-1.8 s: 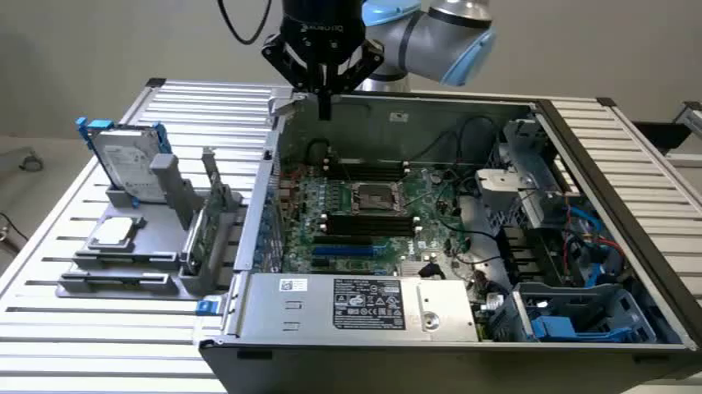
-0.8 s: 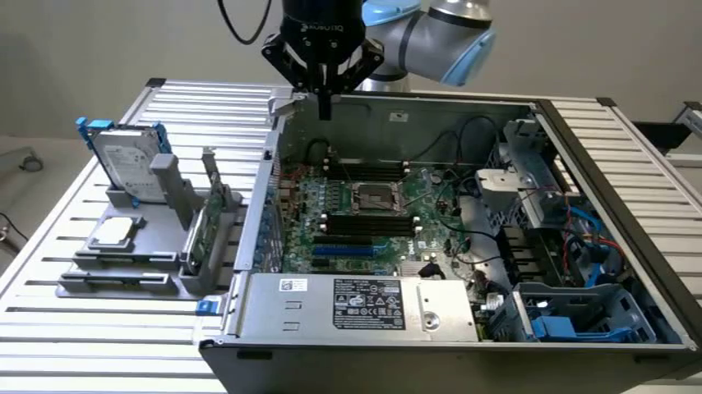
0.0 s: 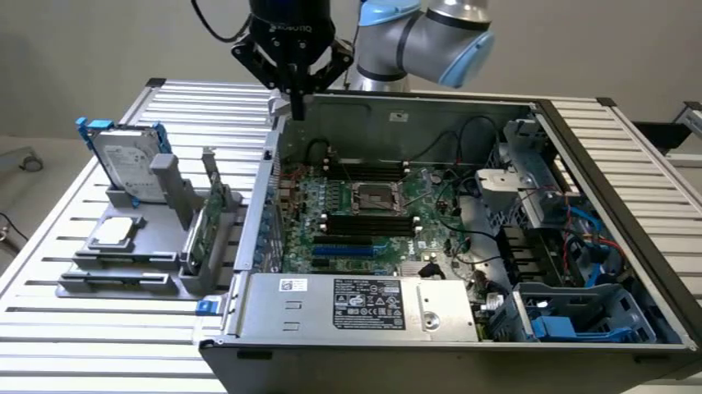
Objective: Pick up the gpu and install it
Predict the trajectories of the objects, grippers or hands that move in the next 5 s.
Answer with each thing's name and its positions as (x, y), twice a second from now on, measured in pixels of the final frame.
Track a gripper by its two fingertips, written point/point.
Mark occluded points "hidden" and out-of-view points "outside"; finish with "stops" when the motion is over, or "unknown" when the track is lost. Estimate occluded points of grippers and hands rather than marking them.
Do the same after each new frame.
gripper: (300, 116)/(299, 116) (279, 117)/(279, 117) (259, 117)/(258, 117) (240, 118)/(239, 118) (220, 120)/(220, 120) (202, 122)/(201, 122) (184, 125)/(184, 125) (173, 128)/(172, 128) stops

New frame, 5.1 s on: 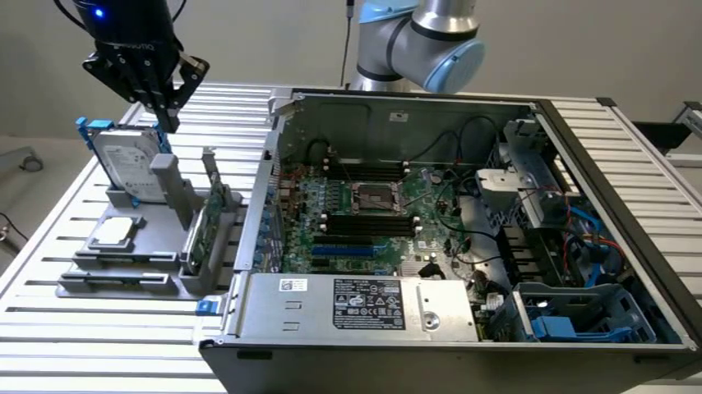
gripper: (172, 129)/(171, 129) (177, 130)/(166, 129) (182, 130)/(161, 128) (184, 136)/(162, 134) (184, 145)/(163, 143) (186, 155)/(164, 153) (192, 162)/(171, 160) (198, 169)/(177, 168) (202, 176)/(181, 175) (204, 183)/(184, 181) (205, 189)/(185, 187)

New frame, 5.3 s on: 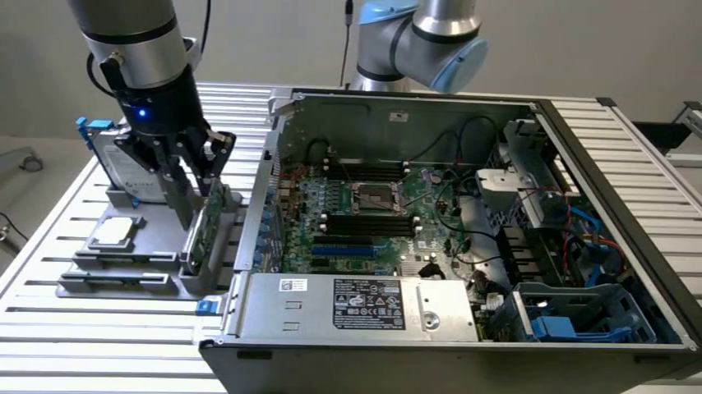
gripper: (206, 193)/(186, 191) (208, 199)/(188, 197) (209, 205)/(189, 203) (210, 210)/(190, 209) (211, 215)/(192, 214) stops

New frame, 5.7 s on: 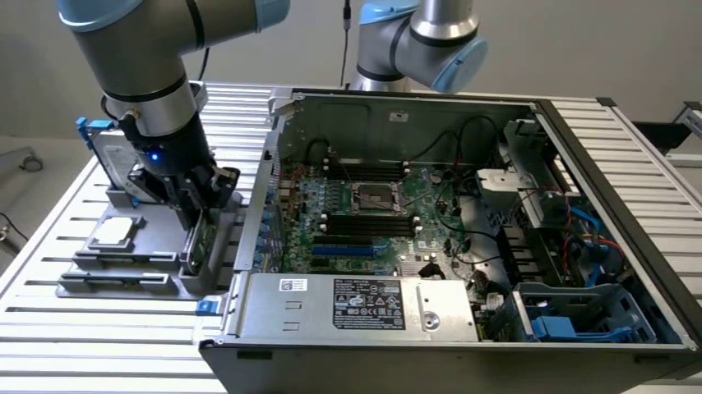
green graphics card: (204, 224) (204, 224) (204, 224) (204, 224) (204, 224) (201, 219) (199, 215) (195, 206) (190, 195) (185, 184) (183, 171)
gripper: (213, 220)/(194, 219) (212, 220)/(195, 219) (209, 220)/(197, 219) (209, 220)/(197, 219) (209, 220)/(197, 219) (208, 216)/(196, 215) (204, 206)/(192, 205) (200, 194)/(187, 194) (195, 182)/(182, 181) (191, 169)/(177, 168) (186, 155)/(172, 154)

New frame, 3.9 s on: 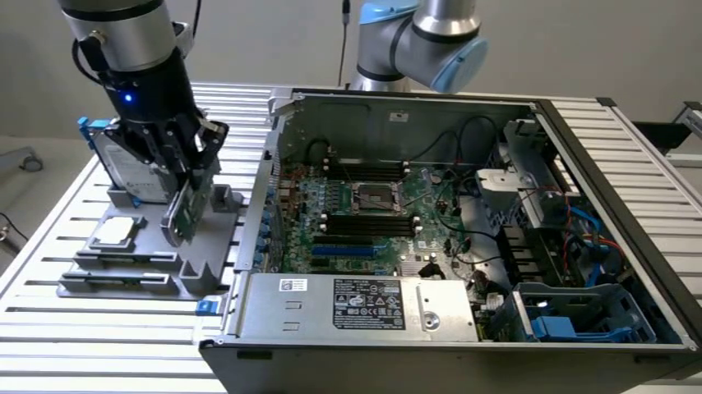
green graphics card: (191, 197) (186, 186) (183, 174) (181, 161) (196, 151) (211, 141) (226, 132) (243, 128) (262, 132) (282, 139) (304, 147)
gripper: (196, 185)/(183, 184) (191, 172)/(178, 171) (187, 158)/(173, 157) (187, 143)/(173, 142) (200, 128)/(185, 127) (215, 111)/(199, 110) (233, 101)/(217, 100) (253, 103)/(237, 102) (274, 106)/(258, 105) (296, 114)/(281, 113) (318, 122)/(303, 121)

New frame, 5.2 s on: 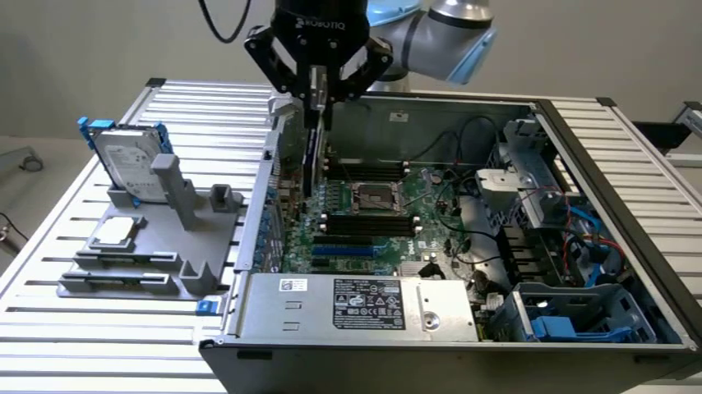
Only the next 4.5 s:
green graphics card: (314, 151) (333, 158) (350, 164) (364, 170) (369, 172) (375, 175) (380, 178) (385, 181) stops
gripper: (326, 125)/(311, 124) (344, 132)/(330, 131) (360, 139)/(345, 138) (372, 145)/(358, 144) (380, 150)/(366, 148) (387, 154)/(373, 153) stops

